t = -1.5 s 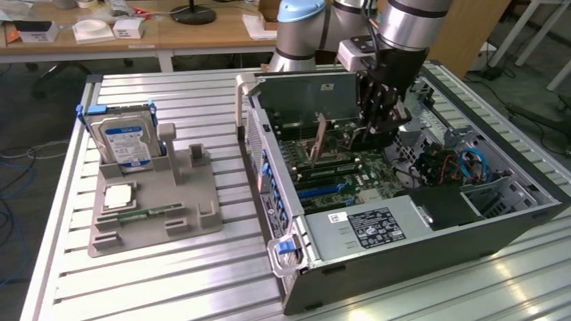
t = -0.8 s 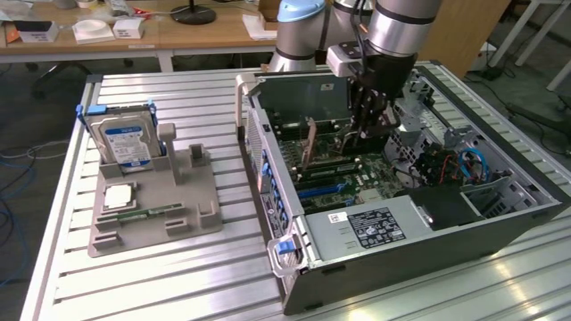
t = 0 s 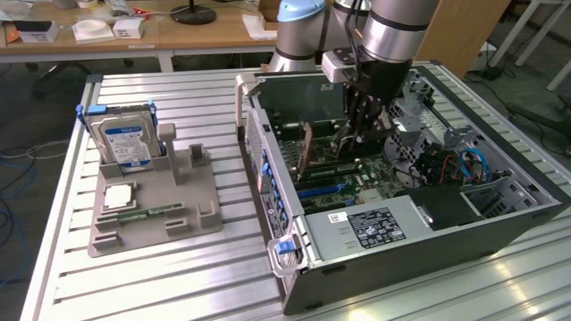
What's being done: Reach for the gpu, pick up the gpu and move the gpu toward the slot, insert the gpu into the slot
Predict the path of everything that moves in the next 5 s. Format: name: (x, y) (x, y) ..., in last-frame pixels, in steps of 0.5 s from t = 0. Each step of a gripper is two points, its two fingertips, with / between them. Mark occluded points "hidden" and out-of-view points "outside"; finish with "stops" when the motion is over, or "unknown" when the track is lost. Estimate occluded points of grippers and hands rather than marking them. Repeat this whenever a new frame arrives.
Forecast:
graphics card: (342, 146) (340, 149) (339, 153) (338, 156) (335, 159) (332, 161) (330, 163) (328, 165) (327, 166) stops
gripper: (350, 143)/(354, 149) (350, 146)/(354, 152) (349, 149)/(353, 155) (349, 153)/(353, 159) (343, 156)/(346, 162) (340, 158)/(343, 165) (337, 160)/(341, 167) (334, 163)/(338, 169) (330, 164)/(334, 171) stops

